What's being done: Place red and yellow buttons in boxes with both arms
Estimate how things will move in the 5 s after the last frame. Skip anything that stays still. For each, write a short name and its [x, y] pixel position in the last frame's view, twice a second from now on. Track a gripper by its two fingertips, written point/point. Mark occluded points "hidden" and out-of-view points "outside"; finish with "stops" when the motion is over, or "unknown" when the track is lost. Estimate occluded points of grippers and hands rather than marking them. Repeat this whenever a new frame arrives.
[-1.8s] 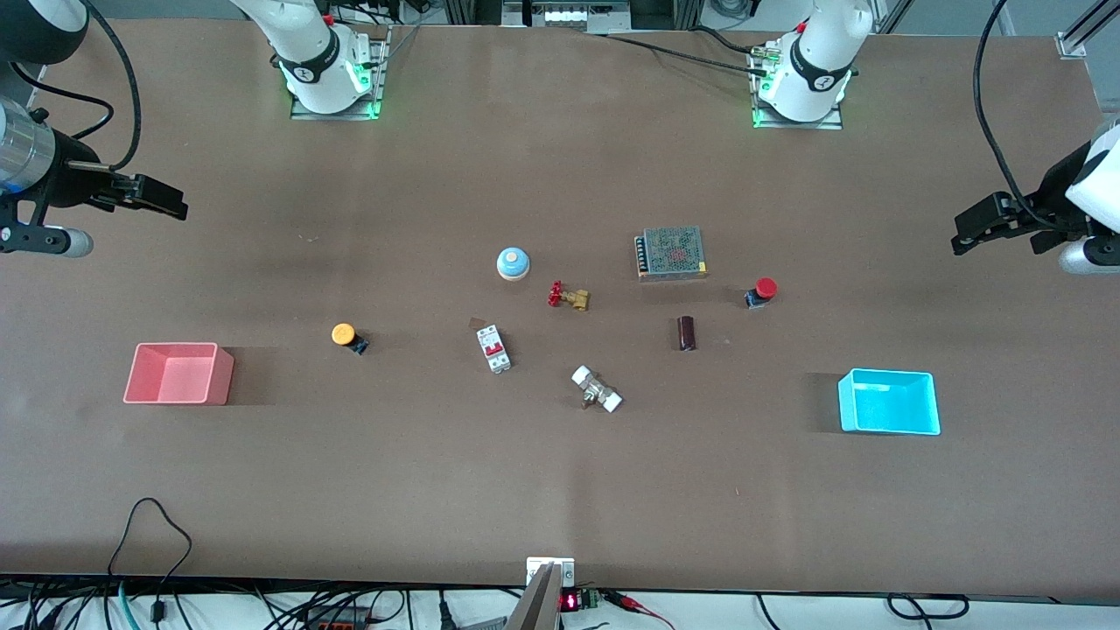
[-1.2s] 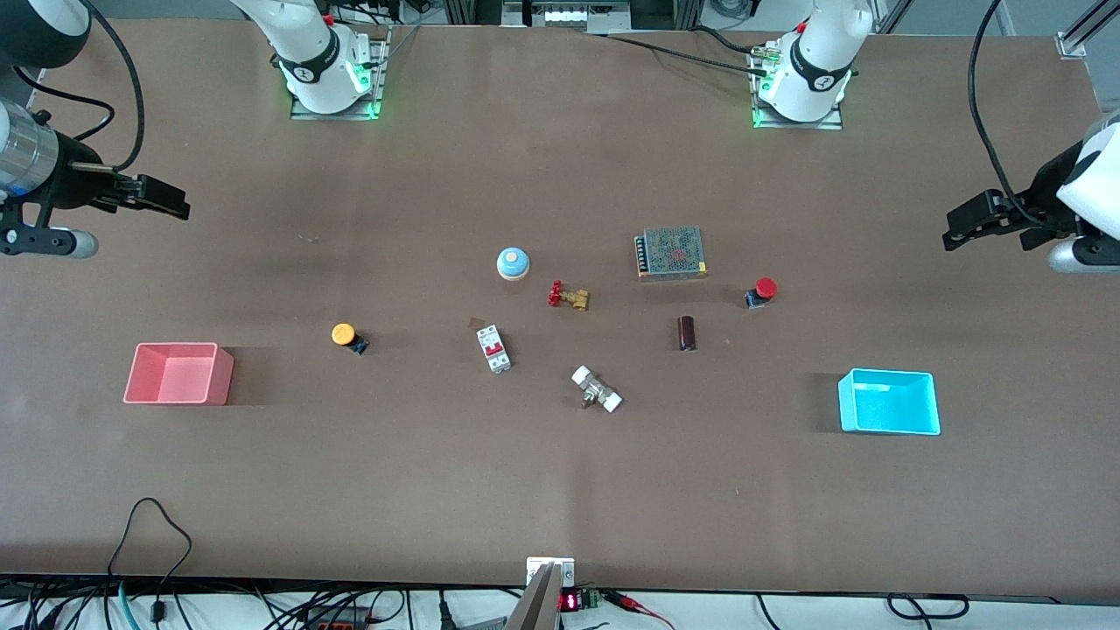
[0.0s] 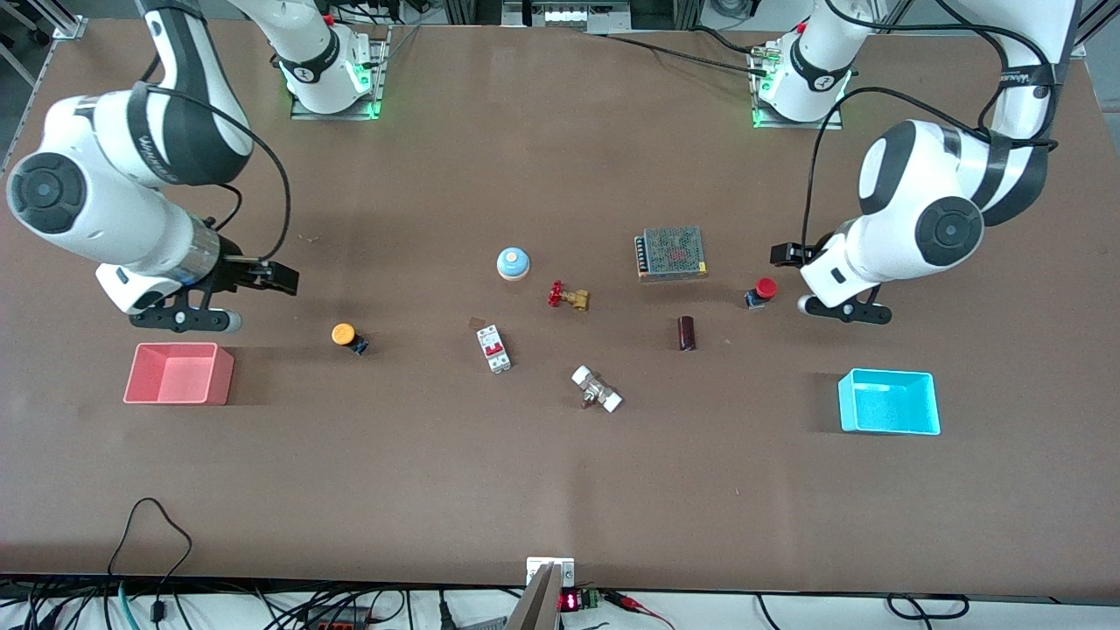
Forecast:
red push button: [761, 292] [761, 292] [761, 292] [761, 292] [761, 292] [762, 293] [780, 317] [854, 333] [898, 353] [895, 373] [902, 390]
robot's left gripper: [778, 261]/[828, 268] [760, 264]/[809, 267] [744, 276]/[789, 271] [739, 289]/[782, 280] [737, 292]/[778, 283] [746, 291]/[765, 288] [764, 311]/[784, 307] [847, 330]/[870, 329] [883, 348]/[907, 350] [880, 366]/[904, 370] [889, 384]/[912, 387]
robot's right gripper: [238, 287]/[292, 290] [291, 307]/[342, 314] [307, 331]/[357, 332] [309, 343]/[358, 341] [314, 345]/[363, 341] [318, 343]/[365, 339] [326, 344]/[361, 340] [329, 344]/[359, 341] stops

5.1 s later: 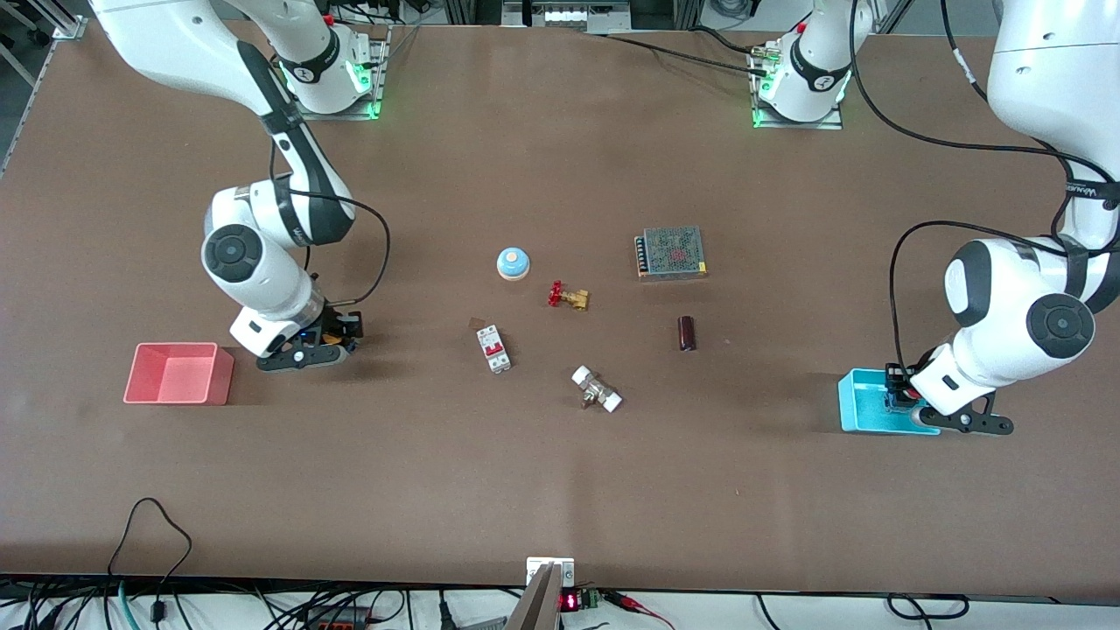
yellow push button: [339, 340] [226, 331] [131, 354] [143, 380] [165, 380] [179, 376] [182, 370] [182, 366] stops
red push button: [905, 394] [894, 394] [886, 405] stops
robot's left gripper: [890, 388]/[913, 391] [880, 388]/[902, 391] [872, 387]/[903, 391] [875, 387]/[927, 394] [894, 366]/[953, 374] [925, 304]/[994, 310] [946, 238]/[1017, 239] [964, 217]/[1037, 216] stops
robot's right gripper: [328, 344]/[347, 341] [212, 331]/[234, 328] [115, 356]/[139, 352] [131, 386]/[154, 383] [154, 383]/[175, 379] [168, 380]/[188, 375] [169, 373]/[188, 367] [170, 369]/[189, 363] [172, 367]/[191, 362] stops

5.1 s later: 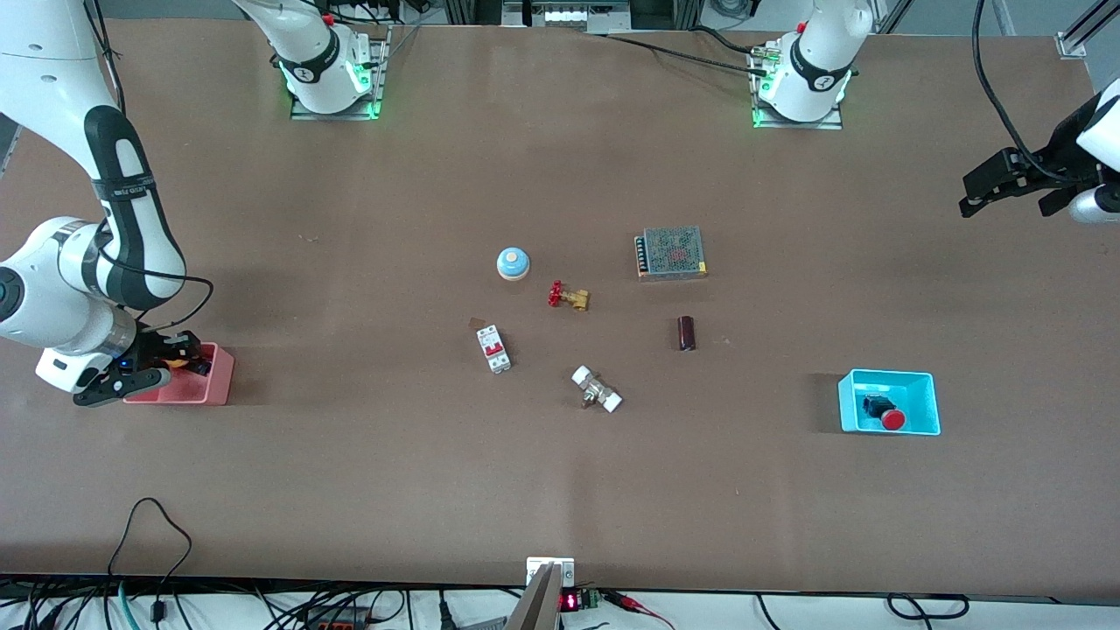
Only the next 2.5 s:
robot's right gripper: [168, 369]/[198, 360] [159, 372]/[194, 362] [143, 370]/[180, 359] [123, 330]/[172, 319] [130, 258]/[192, 251] [135, 242]/[199, 236]

